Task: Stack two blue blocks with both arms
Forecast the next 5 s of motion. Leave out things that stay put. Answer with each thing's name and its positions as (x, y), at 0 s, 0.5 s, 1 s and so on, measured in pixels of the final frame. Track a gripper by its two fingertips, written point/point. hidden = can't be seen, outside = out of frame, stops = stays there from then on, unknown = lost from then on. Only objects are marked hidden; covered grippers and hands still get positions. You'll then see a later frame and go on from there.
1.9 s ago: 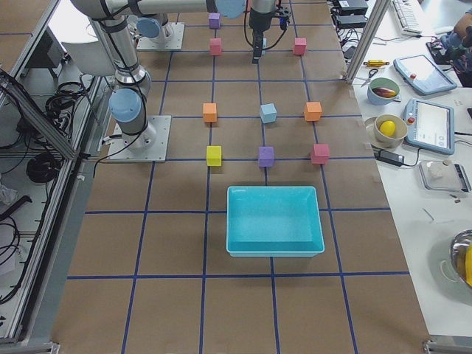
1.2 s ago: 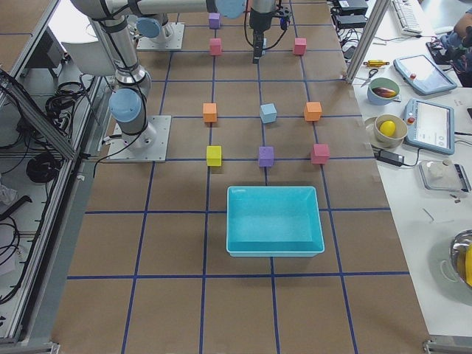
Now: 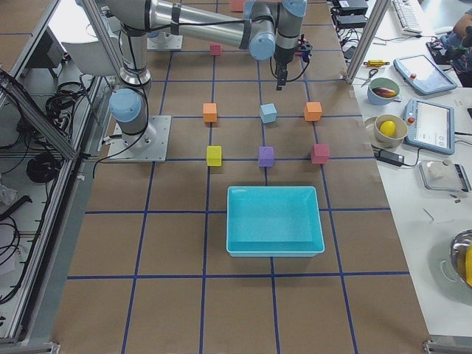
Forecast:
light blue block: (268, 113) (268, 113) (268, 113) (271, 109) (281, 95) (291, 81) (294, 75) (290, 76) stops
left gripper: (279, 90)/(280, 82) (276, 106)/(276, 98) (272, 117)/(272, 108) (270, 114)/(271, 106) (280, 100)/(281, 92) (290, 85)/(291, 78) (293, 79)/(294, 72) (289, 79)/(291, 72) (288, 79)/(290, 72) (288, 80)/(290, 72) (290, 76)/(292, 67)

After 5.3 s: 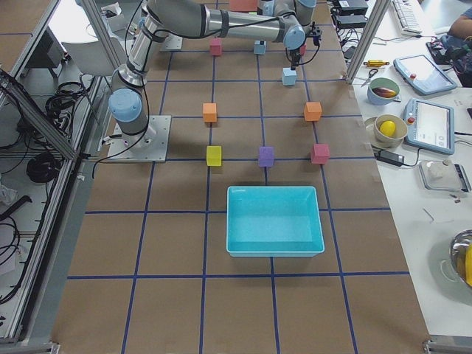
light blue block: (260, 46) (262, 45) (264, 44) (276, 43) (283, 48) (288, 56) (293, 65) stops
left gripper: (293, 69)/(294, 61) (283, 60)/(284, 52) (273, 51)/(274, 44) (266, 52)/(267, 44) (263, 57)/(264, 49) (261, 63)/(262, 55) (260, 69)/(260, 61) (258, 68)/(259, 61) stops
right gripper: (262, 44)/(262, 38) (262, 46)/(263, 39) (263, 47)/(264, 41) (274, 44)/(276, 39) (281, 50)/(284, 44) (286, 58)/(289, 53) (291, 67)/(294, 61) (290, 59)/(292, 52) (289, 36)/(291, 30) (288, 19)/(290, 13) outside

